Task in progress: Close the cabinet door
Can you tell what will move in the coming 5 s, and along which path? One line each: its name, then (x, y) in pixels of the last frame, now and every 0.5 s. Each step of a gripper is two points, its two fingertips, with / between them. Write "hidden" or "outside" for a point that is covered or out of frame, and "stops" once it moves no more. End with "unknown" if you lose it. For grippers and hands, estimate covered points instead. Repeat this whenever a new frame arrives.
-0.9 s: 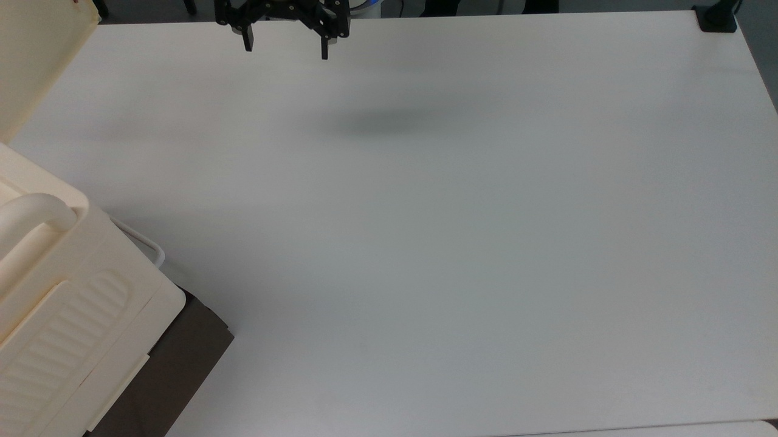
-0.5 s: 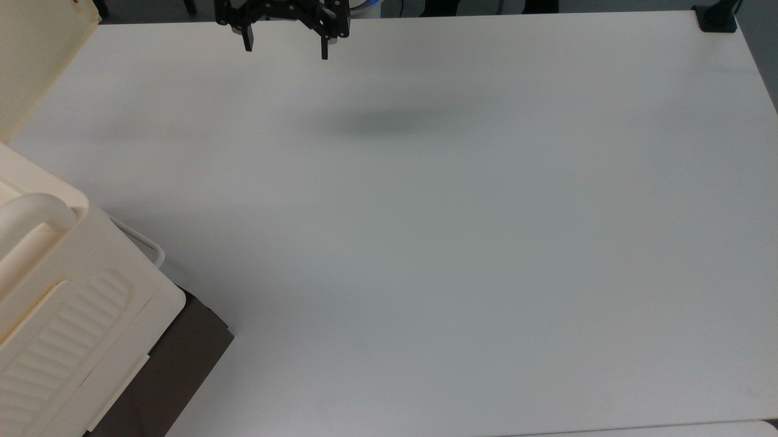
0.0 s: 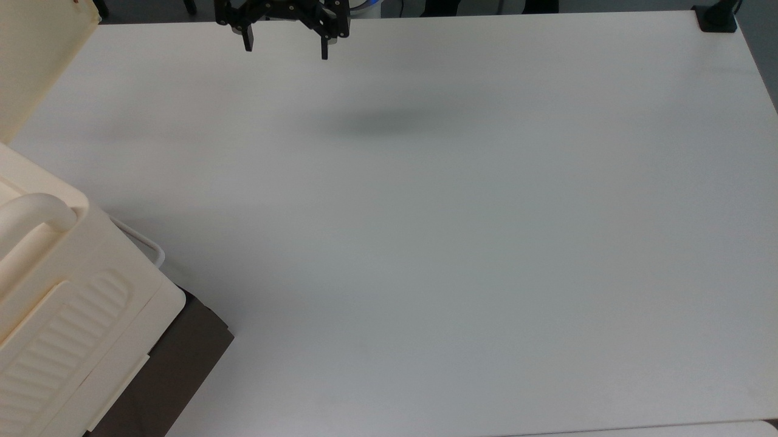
cream plastic cabinet door: (27, 51) (27, 51) (27, 51) (27, 51) (27, 51) (27, 51) (27, 51) (31, 52) (63, 124) (70, 198) (69, 208)
gripper: (253, 48)/(321, 53) (278, 57)/(295, 59) (230, 35)/(231, 35) outside outside outside outside outside outside outside (36, 119)/(37, 119)

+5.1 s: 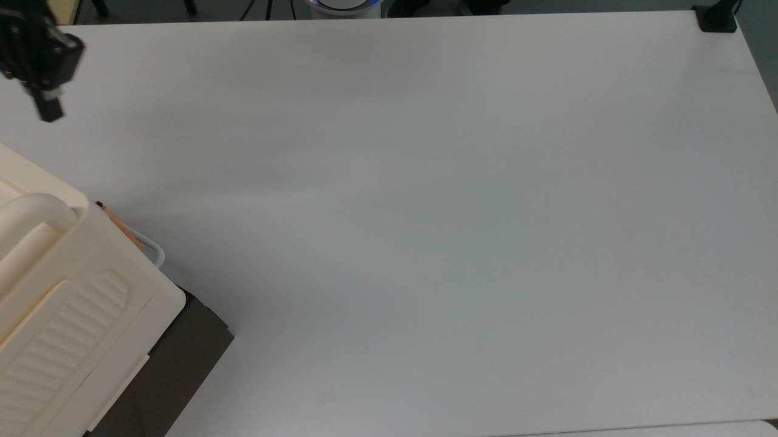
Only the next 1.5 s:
gripper: (52, 120)/(53, 120) (171, 97)/(171, 98) (281, 51)/(282, 51) (279, 44)/(302, 45)

